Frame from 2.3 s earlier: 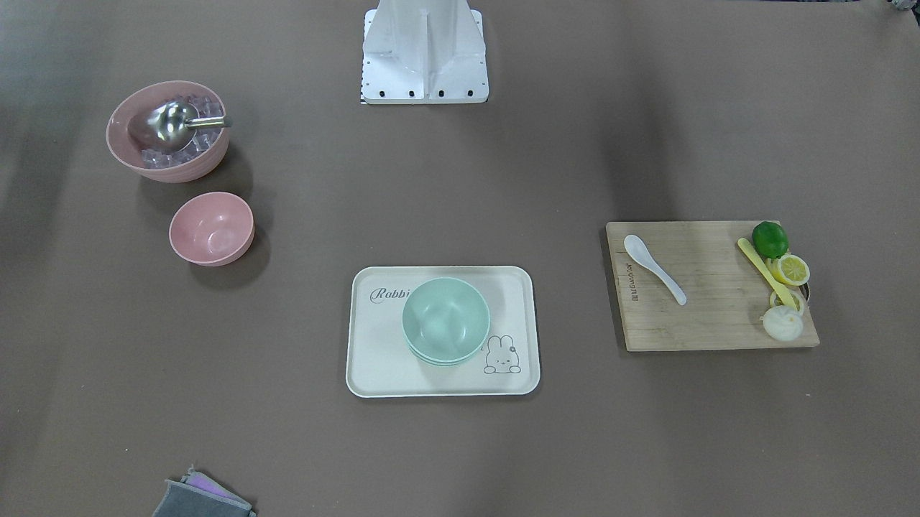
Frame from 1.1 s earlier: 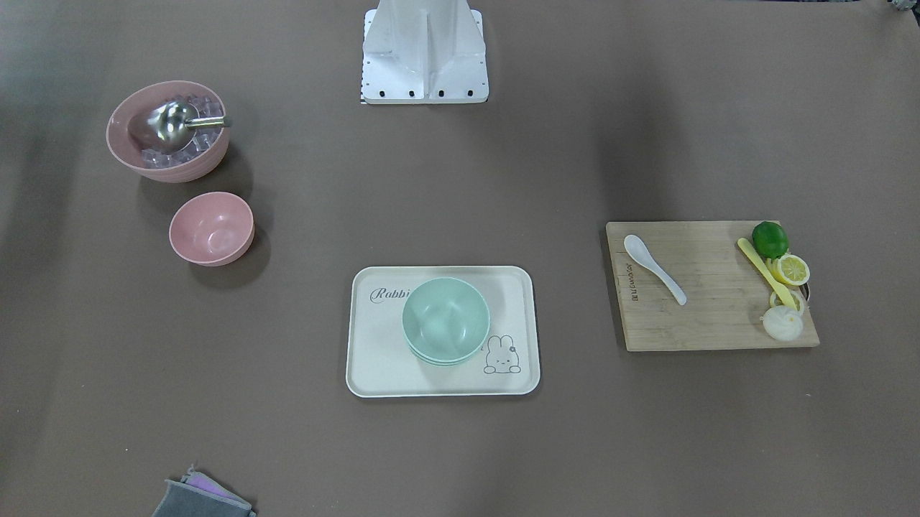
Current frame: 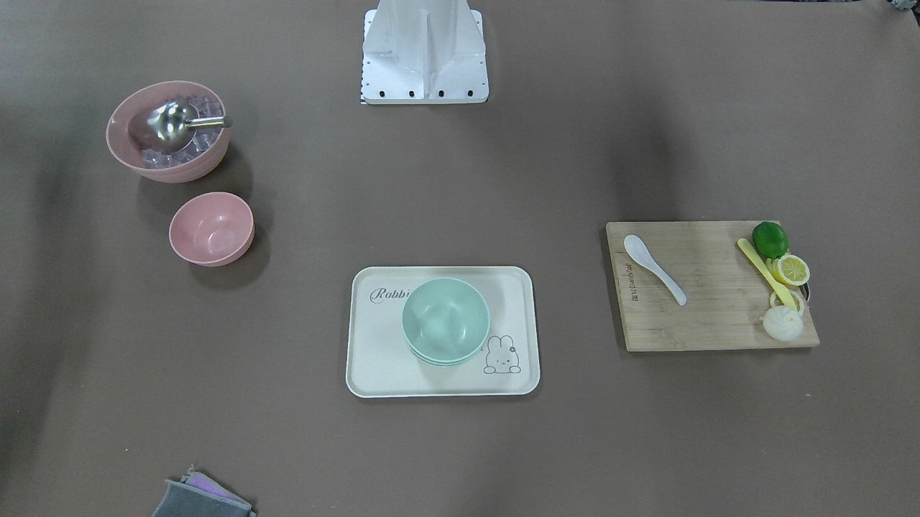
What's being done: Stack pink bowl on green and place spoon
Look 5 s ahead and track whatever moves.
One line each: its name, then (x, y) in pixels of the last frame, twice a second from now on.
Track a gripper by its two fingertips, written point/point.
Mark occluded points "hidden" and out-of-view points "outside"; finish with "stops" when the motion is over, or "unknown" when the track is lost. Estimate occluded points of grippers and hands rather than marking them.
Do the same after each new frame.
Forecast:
small pink bowl: (211, 228) (211, 228) (211, 228) (212, 229) (219, 235) (225, 240) (260, 254) (338, 281) (416, 307) (445, 315) (453, 317)
robot's right gripper: outside (105, 223)/(46, 250) (185, 241)/(128, 261) (204, 251)/(153, 268) (192, 259)/(176, 264) (186, 260)/(184, 261) (213, 268)/(211, 268) (306, 276)/(304, 277) (386, 320)/(383, 319) (413, 323)/(410, 323) (411, 322)/(409, 322)

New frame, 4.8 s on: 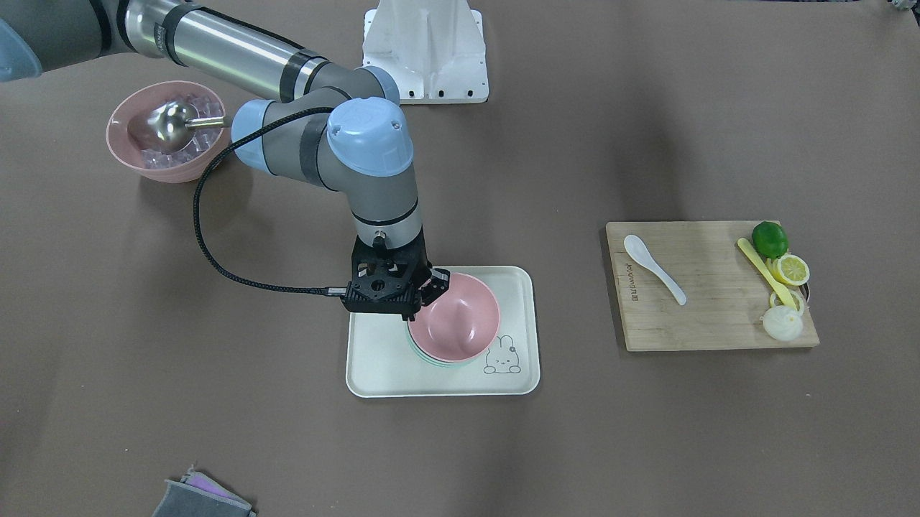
white soup spoon: (653, 266) (653, 266) (653, 266) (653, 266) (653, 266) (653, 266) (653, 266) (653, 266) (652, 266) (645, 267) (612, 276)
robot's left gripper: outside outside outside outside outside (859, 245)/(810, 249) (728, 264)/(685, 278) (696, 267)/(658, 284) (681, 280)/(665, 287) (669, 284)/(662, 287) (631, 288)/(624, 291)
robot's right gripper: (411, 323)/(409, 323) (409, 322)/(406, 322) (406, 325)/(403, 325) (416, 330)/(387, 329) (373, 342)/(311, 344) (256, 353)/(187, 367) (104, 351)/(30, 365) outside outside outside outside

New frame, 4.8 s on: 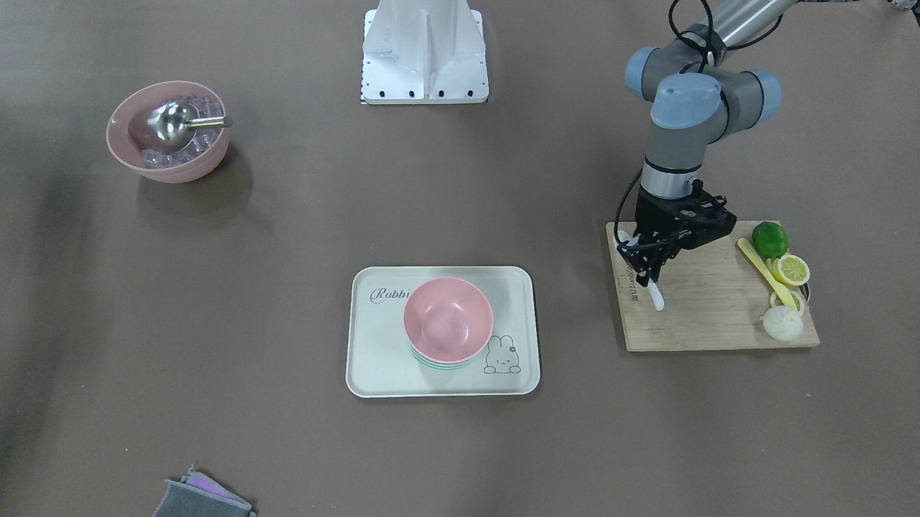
white soup spoon: (640, 267) (561, 291) (483, 315) (474, 325) (469, 333) stops
robot's left gripper: (653, 285)/(646, 288) (585, 293)/(577, 297) (504, 334)/(496, 339) (479, 333)/(471, 339) (486, 317)/(451, 339) (529, 273)/(477, 294) (664, 221)/(603, 228) (855, 215)/(782, 208) outside outside outside

